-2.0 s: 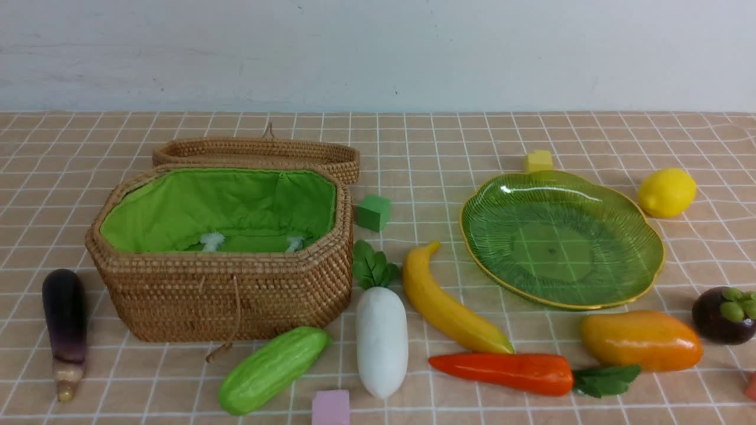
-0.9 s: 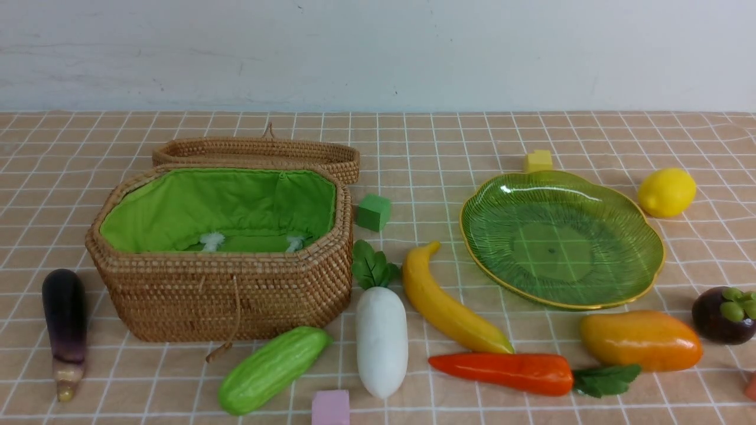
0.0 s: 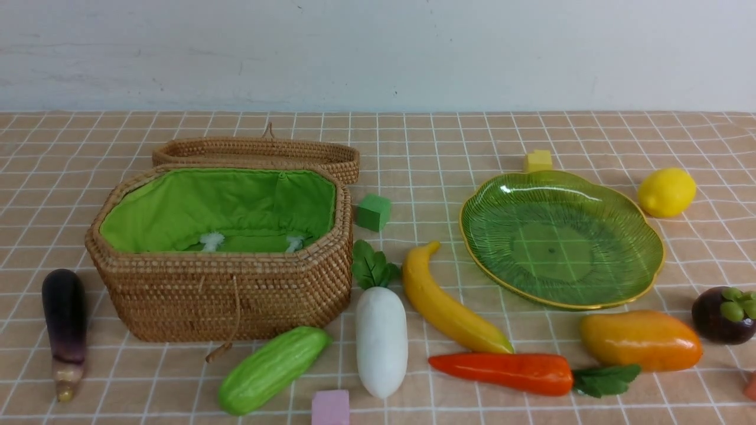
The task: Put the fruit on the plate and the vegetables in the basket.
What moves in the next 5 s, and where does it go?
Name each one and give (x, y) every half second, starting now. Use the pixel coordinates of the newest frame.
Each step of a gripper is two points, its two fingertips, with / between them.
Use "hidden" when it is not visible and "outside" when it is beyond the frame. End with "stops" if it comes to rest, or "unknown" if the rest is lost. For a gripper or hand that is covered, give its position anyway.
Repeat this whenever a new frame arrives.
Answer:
purple eggplant: (65, 329) (65, 329) (66, 330) (67, 330) (67, 331) (48, 335) (121, 131) (246, 189) (242, 246) stops
green cucumber: (273, 369) (273, 369) (273, 369) (273, 369) (273, 369) (273, 369) (273, 369) (273, 369) (273, 369) (279, 368) (294, 366)
robot's left gripper: outside (37, 396)/(37, 396) (8, 361)/(8, 361) (24, 326)/(26, 325) (36, 357)/(81, 338) (27, 362)/(61, 350) (74, 168)/(109, 186) (191, 165)/(213, 207) (152, 245)/(184, 255) (241, 377)/(266, 400) (263, 374)/(292, 411)

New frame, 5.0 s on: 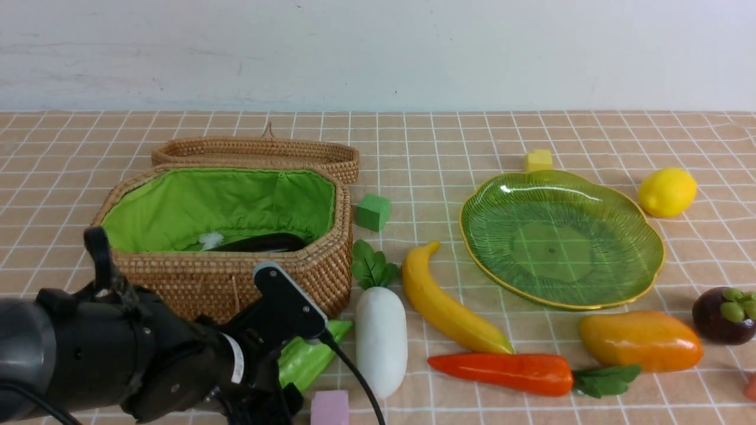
green cucumber: (294, 366) (267, 319) (201, 135) (199, 226) (201, 228) hidden (201, 228) hidden hidden (201, 228) (201, 228)
white radish with leaves: (380, 323) (380, 323) (380, 323) (380, 323) (380, 323) (380, 323) (390, 307) (413, 264) (437, 222) (295, 176) (245, 224)
yellow banana: (445, 307) (445, 307) (445, 307) (445, 307) (445, 307) (447, 307) (451, 307) (458, 306) (464, 306) stops
robot's left gripper: (263, 374)/(292, 411) (227, 351)/(258, 386) (159, 152)/(197, 188) (146, 161)/(208, 195) (335, 350)/(335, 350) (389, 343)/(445, 361) (367, 340)/(421, 361) (365, 352)/(408, 368) (373, 247)/(421, 281) (201, 164)/(217, 210) (162, 166)/(191, 218)

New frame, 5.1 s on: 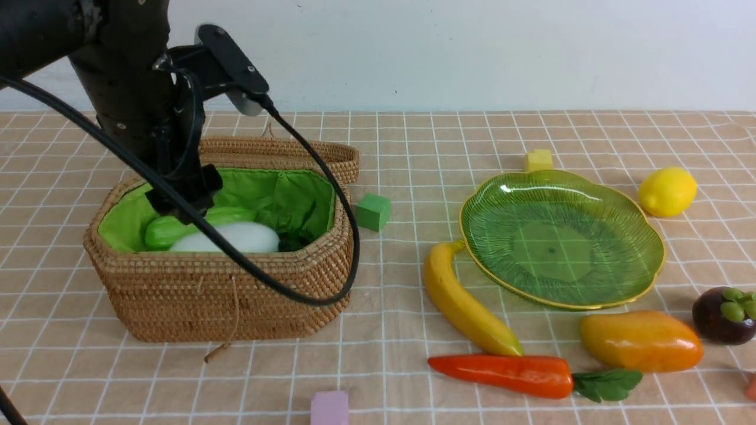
orange carrot with leaves: (535, 377) (535, 377) (535, 377) (545, 382) (554, 349) (514, 242) (326, 132) (226, 174) (243, 228) stops
robot's left gripper: (157, 162)/(192, 212) (180, 155)/(180, 155) (106, 369)/(106, 369) (113, 393)/(113, 393) (113, 384)/(113, 384) (112, 368)/(112, 368) (51, 319)/(51, 319) (20, 301)/(21, 301) (66, 304)/(66, 305) (143, 407)/(143, 407) outside
robot's right gripper: outside (609, 294)/(627, 276) (544, 383)/(554, 363) (526, 406)/(534, 361) (572, 417)/(581, 384) (503, 265)/(528, 241) (278, 138)/(302, 109) (198, 180)/(223, 134) (399, 99)/(416, 87) (486, 304)/(511, 290) (446, 328)/(478, 307)

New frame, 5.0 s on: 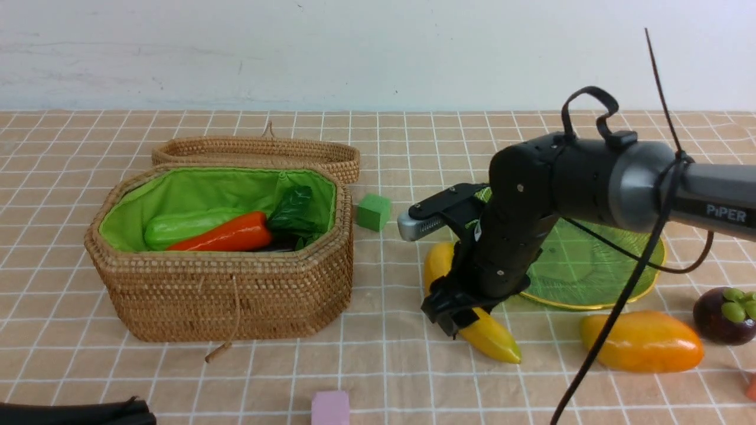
yellow banana: (464, 308) (423, 294) (492, 256) (533, 224) (513, 214) stops
orange mango: (640, 341) (640, 341) (640, 341) (640, 341) (640, 341) (634, 343) (616, 347) (604, 351) (604, 354) (598, 251) (608, 193)
robot's left gripper: outside outside outside outside outside outside outside outside outside outside (167, 418)/(168, 419)
robot's right gripper: (446, 327)/(479, 305) (423, 326)/(439, 309) (526, 205)/(552, 203) (515, 234)/(565, 235) (669, 285)/(690, 269) (671, 367)/(684, 305) (648, 399)/(655, 343) (606, 390)/(624, 342) (607, 395)/(626, 353) (569, 316)/(610, 295) (570, 205)/(616, 203)

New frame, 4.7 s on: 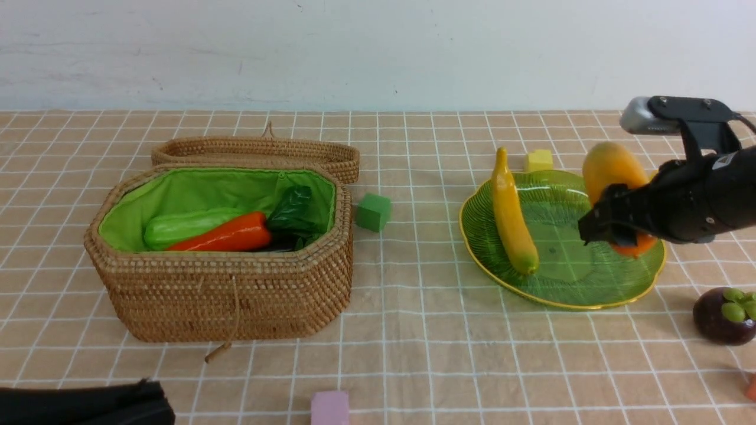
orange mango: (620, 198) (597, 188) (576, 218) (571, 224) (566, 230) (563, 233) (563, 233) (561, 231) (556, 228) stops
dark purple mangosteen: (724, 315) (724, 315) (724, 315) (724, 315) (724, 315) (727, 315) (717, 267) (637, 263) (604, 271) (593, 275) (593, 275)
robot's left gripper: (165, 409)/(167, 416) (168, 423)/(169, 424) outside outside outside outside outside (170, 422)/(170, 422) (165, 399)/(165, 400) (158, 376)/(158, 376) (154, 362)/(154, 362)
robot's right gripper: (582, 229)/(629, 227) (567, 201)/(612, 197) (553, 247)/(594, 242) (564, 251)/(613, 243) (700, 261)/outside (698, 304)/outside (698, 293)/(755, 307) (598, 256)/(651, 261) (676, 153)/(732, 168) (661, 170)/(707, 191) (653, 172)/(693, 192)

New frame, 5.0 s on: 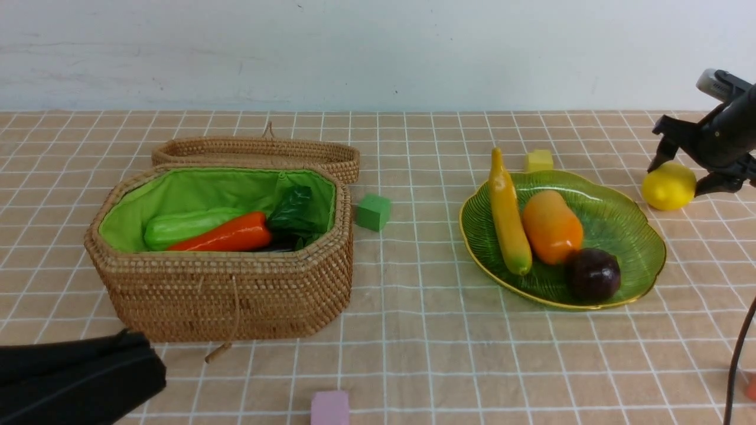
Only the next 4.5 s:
yellow lemon: (669, 187) (679, 181) (637, 208) (620, 223) (620, 232) stops
robot's left gripper: (154, 362)/(154, 362) (154, 362)/(154, 362) (154, 361)/(154, 362) (154, 361)/(154, 362) (81, 299)/(81, 299) (74, 360)/(74, 360) (64, 351)/(64, 351) stops
robot's right gripper: (653, 172)/(693, 192) (662, 163)/(705, 178) (615, 184)/(659, 197) (592, 196)/(644, 207) (724, 162)/(754, 167) outside outside outside outside outside

